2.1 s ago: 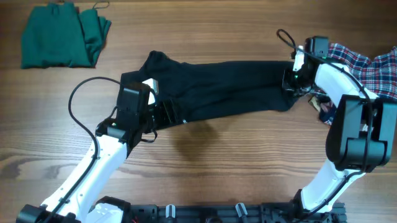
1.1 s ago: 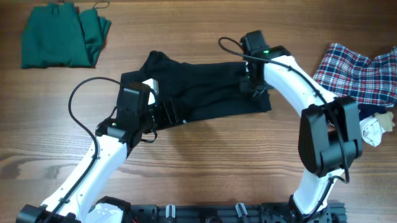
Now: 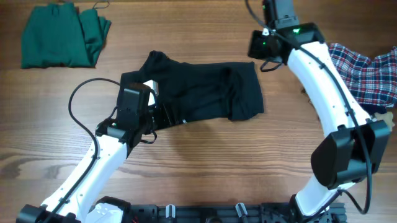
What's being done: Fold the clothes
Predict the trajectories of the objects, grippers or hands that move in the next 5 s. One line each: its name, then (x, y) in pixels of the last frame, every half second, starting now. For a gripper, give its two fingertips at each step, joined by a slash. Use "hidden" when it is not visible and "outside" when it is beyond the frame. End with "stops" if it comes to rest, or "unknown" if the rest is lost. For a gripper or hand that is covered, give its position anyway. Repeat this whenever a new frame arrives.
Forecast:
robot's left gripper: (163, 115)/(180, 109) (162, 115)/(180, 109) (162, 116)/(180, 110) (162, 116)/(180, 111) (159, 117)/(181, 110) (112, 98)/(130, 86) (120, 103)/(140, 90) (113, 97)/(134, 87) (127, 95)/(146, 86) (138, 103)/(154, 95) (138, 102)/(156, 94)
robot's right gripper: (254, 49)/(263, 51) (230, 81)/(230, 81) (222, 87)/(223, 87) (224, 74)/(225, 74) (234, 35)/(261, 42) (260, 51)/(288, 58) (260, 54)/(289, 60) (260, 55)/(289, 61) stops

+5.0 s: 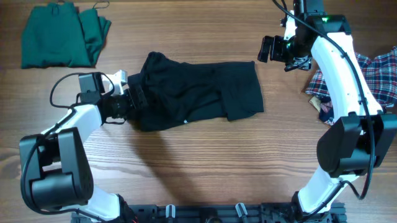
black polo shirt: (194, 91) (195, 92) (195, 92) (195, 92) (194, 91) (195, 90) (198, 90) (202, 90) (209, 90) (217, 90) (221, 91)
robot's left gripper: (138, 102)/(156, 94) (140, 105)/(157, 98) (133, 107)/(148, 97) (144, 107)/(160, 100) (149, 105)/(151, 104) (141, 93)/(141, 93) (139, 101)/(139, 101) (159, 89)/(159, 89) (193, 88)/(194, 88) (215, 92)/(215, 92) (230, 89)/(232, 89)

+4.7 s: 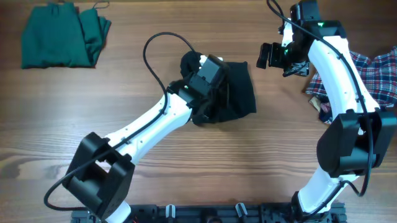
robot's left gripper: (221, 91)/(222, 91) (227, 94)/(239, 96) (221, 91)/(247, 96) (202, 78)/(229, 80) (143, 82)/(143, 82) (139, 82)/(140, 81) (138, 83)/(141, 82) (138, 84)/(141, 82) (140, 91)/(150, 86) stops
robot's right gripper: (259, 65)/(287, 70) (259, 65)/(287, 70) (257, 63)/(285, 69) (245, 55)/(266, 60) (224, 62)/(224, 62) (224, 83)/(224, 83) (255, 79)/(256, 79) (264, 75)/(264, 75) (238, 62)/(253, 64) (228, 72)/(239, 74) (230, 66)/(230, 66)

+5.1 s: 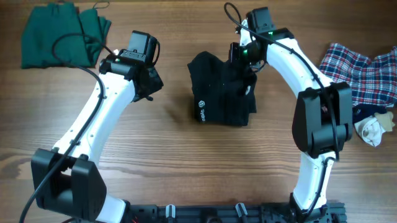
black polo shirt: (223, 90) (227, 87) (226, 89) (226, 89) (226, 89) (228, 89) (228, 89) (228, 89) (228, 89) stops
robot's left gripper: (140, 90)/(151, 85) (140, 91)/(151, 86) (140, 92)/(151, 86) (140, 90)/(152, 84) (141, 90)/(152, 84) (141, 90)/(152, 84) (176, 91)/(188, 87) (209, 108)/(220, 106) (201, 118)/(211, 116) (176, 109)/(186, 106) (180, 97)/(198, 91)
robot's right gripper: (230, 62)/(230, 62) (245, 56)/(245, 56) (240, 62)/(261, 67) (256, 70)/(256, 70) (245, 100)/(246, 100) (278, 99)/(280, 99) (252, 70)/(252, 70) (241, 79)/(241, 79) (238, 82)/(238, 82) (243, 80)/(244, 80) (242, 56)/(265, 62)

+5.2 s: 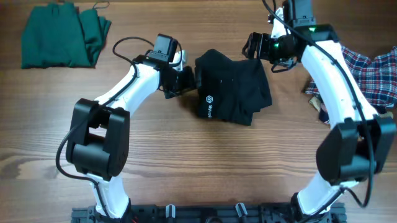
black polo shirt: (233, 88) (233, 88) (233, 88) (239, 87) (238, 87) (196, 69) (154, 50) (117, 37) (88, 33) (64, 30) (64, 34)
robot's left gripper: (184, 90)/(208, 83) (189, 83)/(212, 76) (203, 88)/(225, 82) (218, 88)/(226, 86) (220, 88)/(221, 87) (183, 64)/(184, 63) (130, 46)/(131, 46) (107, 25)/(108, 25) (73, 7)/(75, 7) (31, 29)/(41, 25) (29, 45)/(53, 27)
robot's right gripper: (244, 51)/(270, 58) (257, 51)/(288, 54) (266, 56)/(299, 59) (266, 59)/(299, 61) (266, 59)/(300, 61) (268, 62)/(302, 64) (269, 63)/(303, 66) (269, 63)/(303, 67) stops

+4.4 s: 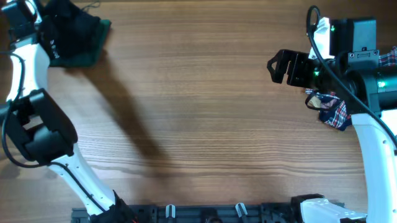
black polo shirt: (65, 30) (64, 33) (63, 37) (61, 38) (59, 38) (61, 39) (60, 39) stops
robot's left gripper: (40, 23)/(43, 22) (25, 42)/(50, 25) (50, 45)/(50, 44) (64, 47)/(65, 47) (54, 34)/(56, 33) (18, 29)/(20, 27) (28, 55)/(33, 51) (10, 41)/(19, 34) (48, 24)/(59, 18) (46, 36)/(61, 27) (12, 3)/outside

